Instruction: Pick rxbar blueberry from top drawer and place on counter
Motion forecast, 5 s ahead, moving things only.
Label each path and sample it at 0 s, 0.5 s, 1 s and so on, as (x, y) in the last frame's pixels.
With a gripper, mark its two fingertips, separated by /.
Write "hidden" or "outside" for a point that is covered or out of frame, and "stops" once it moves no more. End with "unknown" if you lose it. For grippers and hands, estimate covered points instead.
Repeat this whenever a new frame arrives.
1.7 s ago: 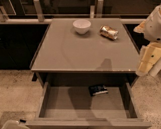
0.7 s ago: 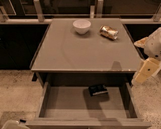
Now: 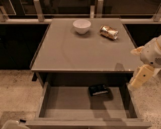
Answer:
cream two-finger robot gripper: (130, 88)/(131, 52) (133, 96)/(133, 58) (132, 106)/(131, 68) (129, 113)/(129, 76) (126, 111)/(127, 78) (120, 110)/(125, 81) (114, 112)/(124, 83) (112, 112)/(123, 83) (108, 114)/(119, 85) (104, 115)/(115, 86) (99, 113)/(111, 84)

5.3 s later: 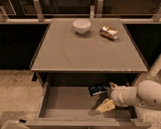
cream two-finger robot gripper: (97, 110)/(110, 83) (96, 107)/(111, 82) (96, 105)/(111, 81) (92, 104)/(107, 80) (90, 103)/(105, 81) (88, 102)/(104, 81) (87, 102)/(103, 81) (88, 98)/(100, 83) (88, 96)/(98, 83) (89, 95)/(97, 84) (89, 95)/(97, 84)

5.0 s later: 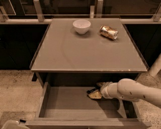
dark blue rxbar snack bar: (95, 90) (96, 91) (99, 92) (103, 92) (105, 90) (104, 87) (103, 85) (106, 82) (110, 78) (109, 69) (107, 57)
cream two-finger robot gripper: (89, 95)/(97, 84) (90, 93)/(95, 86) (94, 92)/(98, 86) (98, 91)/(102, 85) (100, 88)/(103, 83) (101, 85)/(103, 81) (100, 83)/(103, 79) (104, 78)/(106, 75) (107, 74)/(108, 71) (107, 66)/(108, 63) (104, 55)/(105, 51)

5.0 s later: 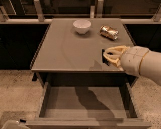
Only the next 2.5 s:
dark blue rxbar snack bar: (107, 57) (103, 54) (99, 51) (96, 51) (94, 56) (92, 60)
cream two-finger robot gripper: (104, 55)/(105, 51) (100, 51)/(101, 48) (96, 48)/(97, 45) (93, 47)/(96, 41) (90, 53)/(101, 36) (88, 59)/(106, 30)

